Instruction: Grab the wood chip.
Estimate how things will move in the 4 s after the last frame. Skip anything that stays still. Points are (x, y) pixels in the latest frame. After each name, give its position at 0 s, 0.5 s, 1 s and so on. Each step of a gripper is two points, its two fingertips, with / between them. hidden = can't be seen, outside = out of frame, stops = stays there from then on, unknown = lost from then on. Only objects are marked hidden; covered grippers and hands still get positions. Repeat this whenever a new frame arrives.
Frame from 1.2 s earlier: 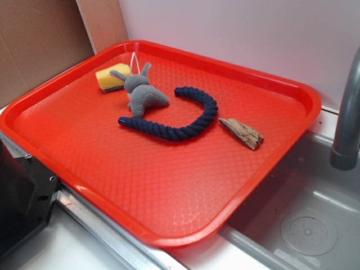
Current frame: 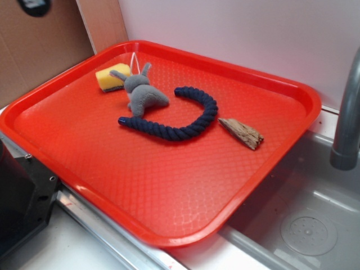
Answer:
brown wood chip: (243, 133) (243, 133) (243, 133) (243, 133) (243, 133) (244, 134) (244, 134) (230, 109) (198, 60)
robot's right gripper: outside/(57, 9) (156, 22)/(143, 49) (203, 62)/(178, 91) (229, 104)/(201, 132) (242, 119)/(215, 148) (248, 127)/(224, 155) (245, 132)/(232, 147) (230, 121)/(222, 135) (187, 63)/(191, 75)

